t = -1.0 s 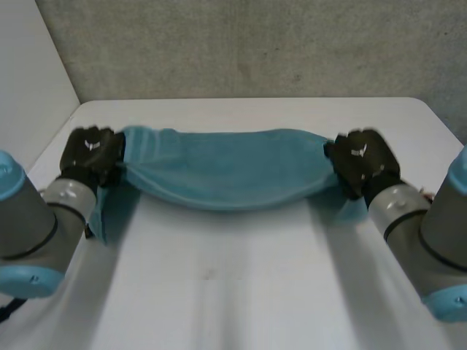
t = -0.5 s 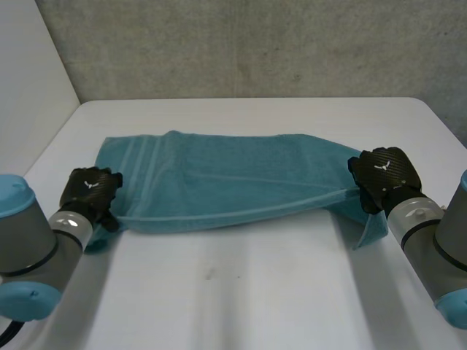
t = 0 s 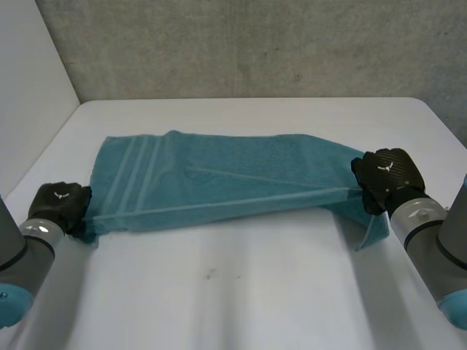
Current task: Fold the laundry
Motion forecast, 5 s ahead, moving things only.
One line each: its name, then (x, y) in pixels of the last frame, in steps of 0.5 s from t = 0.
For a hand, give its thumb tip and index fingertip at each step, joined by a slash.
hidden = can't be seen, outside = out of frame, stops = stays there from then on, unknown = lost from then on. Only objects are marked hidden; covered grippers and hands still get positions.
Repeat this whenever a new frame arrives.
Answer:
teal towel: (225, 184) (229, 132) (232, 79) (235, 65) (238, 107) (241, 149) (240, 161) (249, 195) (230, 74) (233, 102) (243, 179)
left hand: (83, 231)/(86, 216) (71, 161)/(74, 145) (60, 91)/(61, 75) (55, 68)/(57, 51) (62, 113)/(65, 98) (69, 159)/(72, 144) (65, 176)/(68, 161) (64, 189)/(70, 175) outside outside (50, 263)/(63, 245)
right hand: (371, 209)/(361, 187) (386, 151)/(375, 130) (401, 93)/(389, 72) (406, 81)/(396, 61) (395, 138)/(390, 119) (384, 195)/(385, 178) (411, 168)/(413, 154) (431, 177)/(423, 164) outside outside (460, 253)/(440, 233)

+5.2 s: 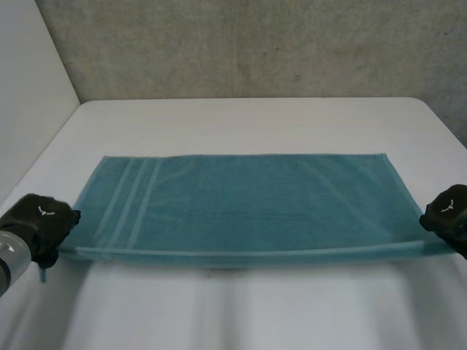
teal towel: (247, 210) (248, 201) (248, 192) (248, 184) (248, 184) (270, 187) (298, 192) (267, 190) (262, 191) (248, 193) (223, 195)
left hand: (50, 263)/(63, 245) (74, 234)/(85, 198) (99, 205)/(108, 151) (123, 176)/(130, 104) (127, 199)/(131, 132) (125, 203)/(129, 136) (122, 203)/(126, 135) (123, 204)/(127, 136) (153, 200)/(162, 133) (158, 188)/(167, 120) (157, 191)/(159, 128)
right hand: (460, 253)/(440, 233) (446, 229)/(428, 196) (432, 205)/(416, 159) (417, 182)/(404, 122) (414, 208)/(405, 179) (407, 178)/(400, 158) (401, 133)/(394, 117) (233, 191)/(215, 165) (285, 205)/(271, 182) (289, 209)/(274, 185) (217, 217)/(197, 177)

